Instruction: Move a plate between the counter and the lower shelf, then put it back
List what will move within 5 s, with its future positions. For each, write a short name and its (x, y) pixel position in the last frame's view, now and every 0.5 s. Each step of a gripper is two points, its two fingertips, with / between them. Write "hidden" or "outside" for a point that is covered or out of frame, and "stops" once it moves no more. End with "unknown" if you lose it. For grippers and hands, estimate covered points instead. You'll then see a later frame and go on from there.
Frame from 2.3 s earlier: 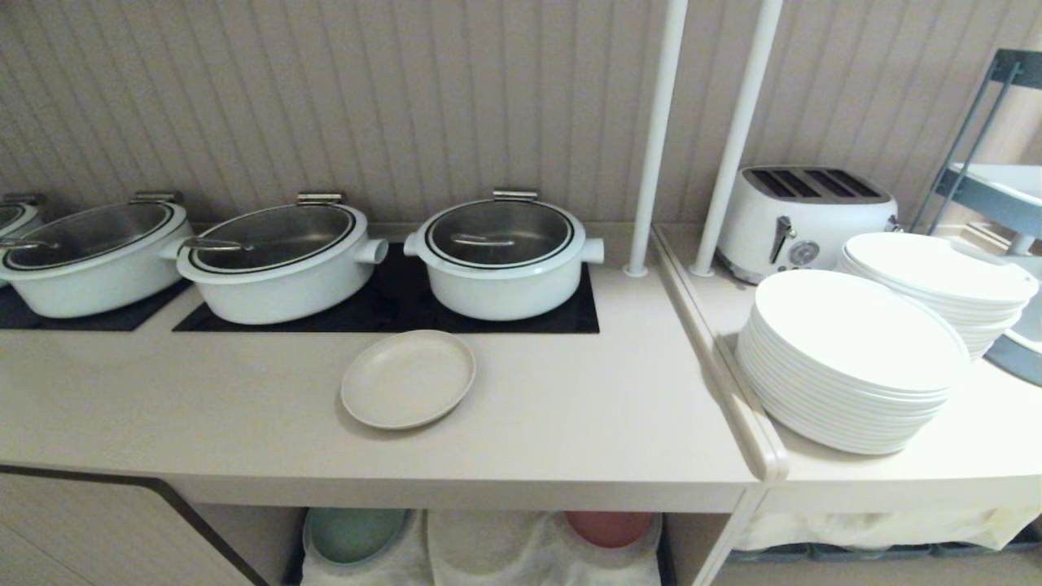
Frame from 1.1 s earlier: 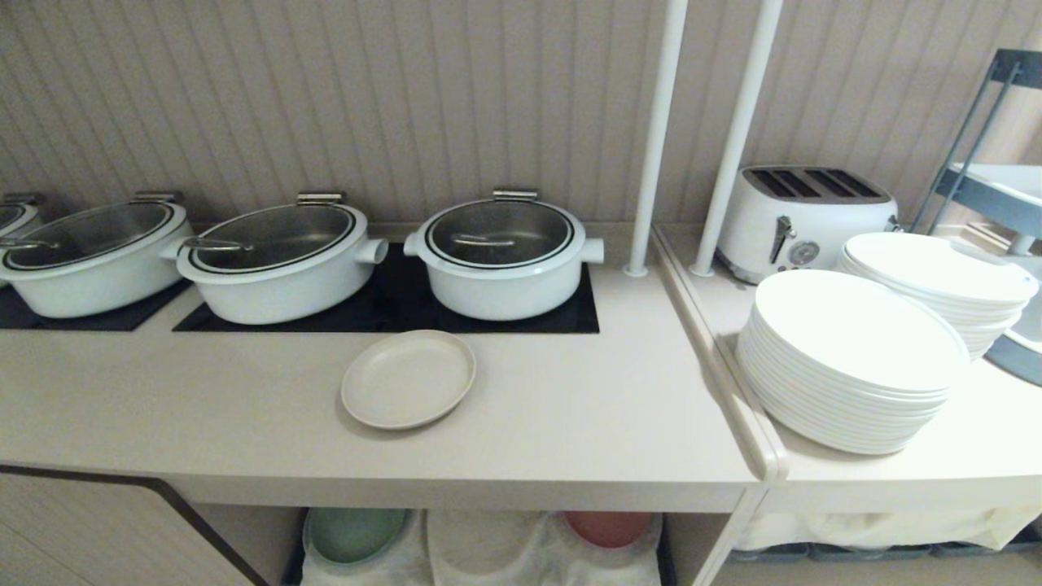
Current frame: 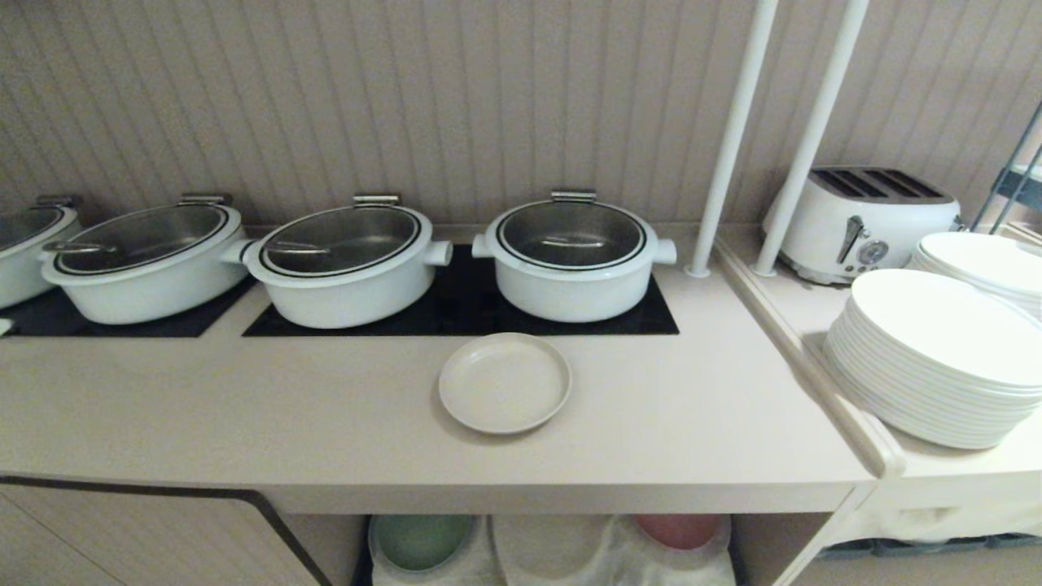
beige plate: (505, 383) (571, 383) (637, 384) (665, 384) stops
robot's right gripper: outside outside outside outside outside outside outside outside outside (938, 374)/(941, 374) (832, 351)/(835, 351)

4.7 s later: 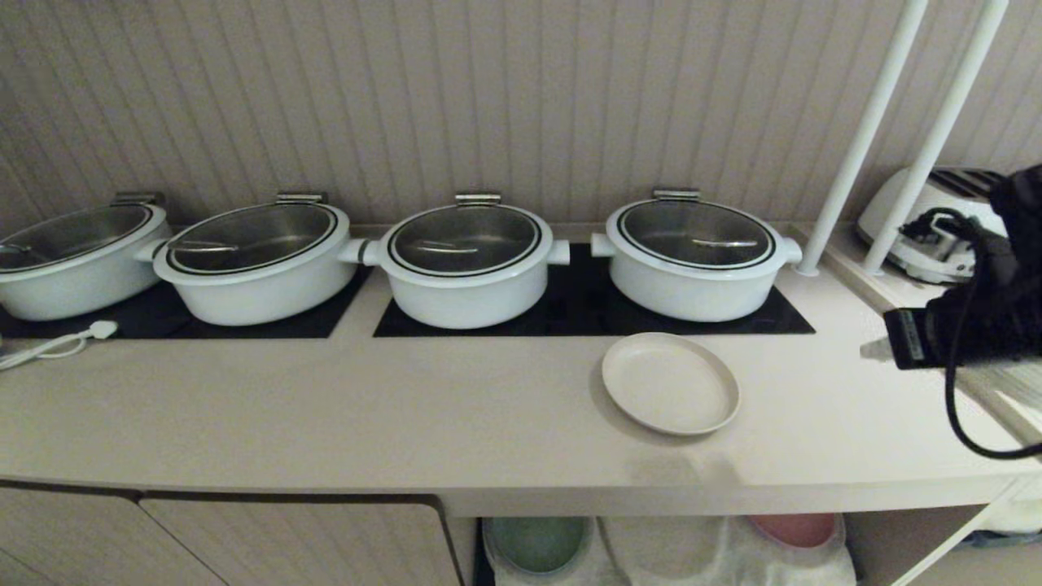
robot's right gripper: (866, 359)/(869, 359) (809, 350)/(811, 350) (755, 369)/(764, 368) (729, 381)/(769, 378) (713, 379)/(764, 373) (701, 383)/(754, 377) (702, 387)/(750, 381) (719, 386)/(734, 385) (724, 384)/(731, 383) (728, 381)/(733, 380) (740, 388)/(744, 388)

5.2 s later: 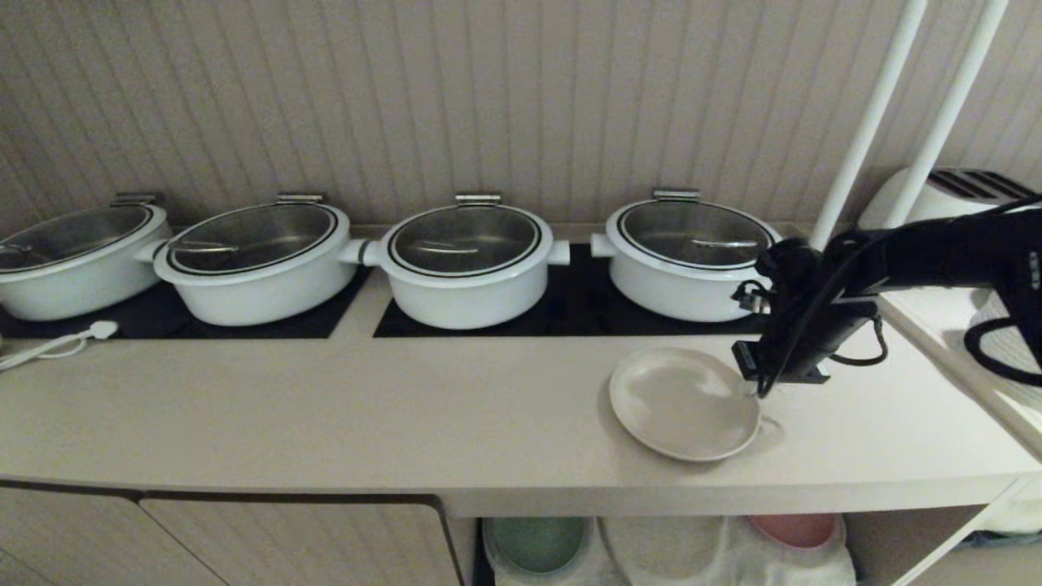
beige plate: (684, 404) (689, 405) (692, 400) (696, 410) (709, 418) (743, 462) (776, 529) (804, 583) stops
robot's right gripper: (748, 395)/(752, 396) (758, 398)/(762, 399) (763, 397)/(767, 398) (770, 410)/(774, 412) (788, 416)/(792, 418) (838, 465)/(843, 467) (894, 548)/(899, 550) outside outside outside outside

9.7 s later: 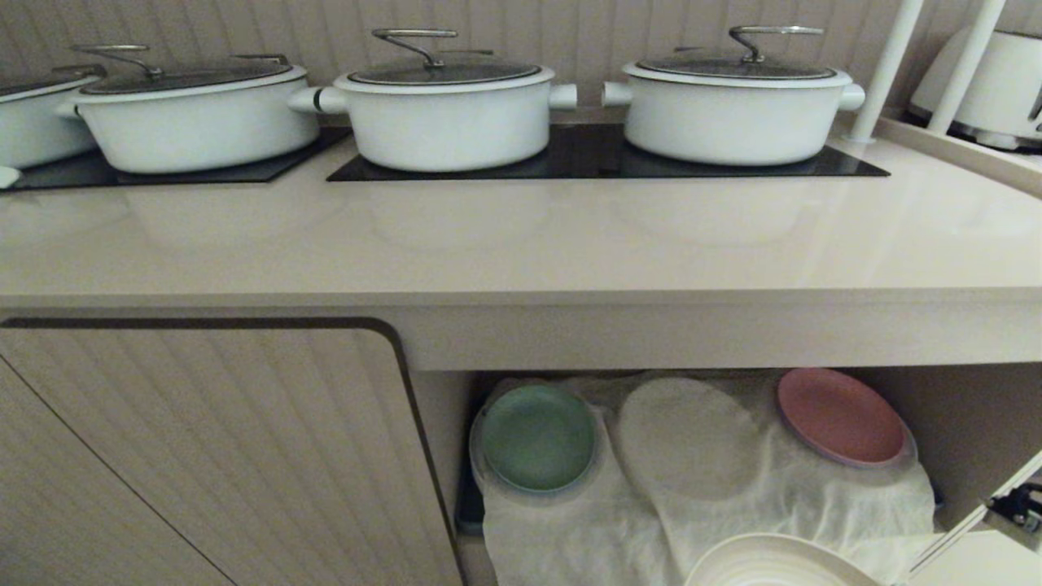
beige plate: (801, 584) (801, 584) (801, 584) (801, 584) (801, 584) (801, 584) (801, 574) (800, 559) (783, 523) (753, 470) (723, 416)
robot's right gripper: outside outside outside outside outside outside outside outside (896, 561)/(902, 563) (840, 494)/(844, 497) (794, 448)/(798, 451)

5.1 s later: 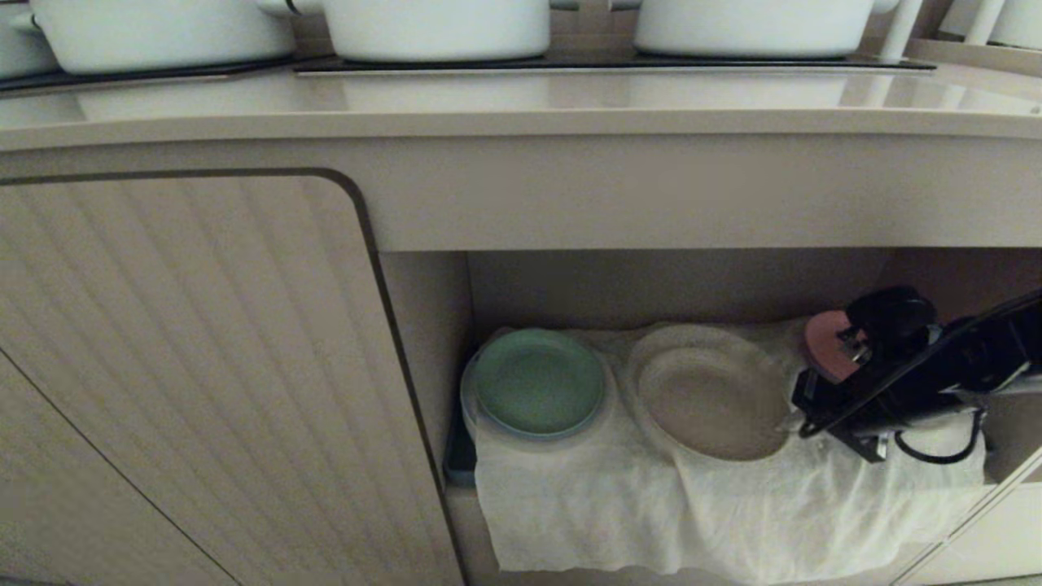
beige plate: (715, 402) (703, 373) stops
robot's right gripper: (785, 433)/(788, 436) (765, 402)/(768, 405) stops

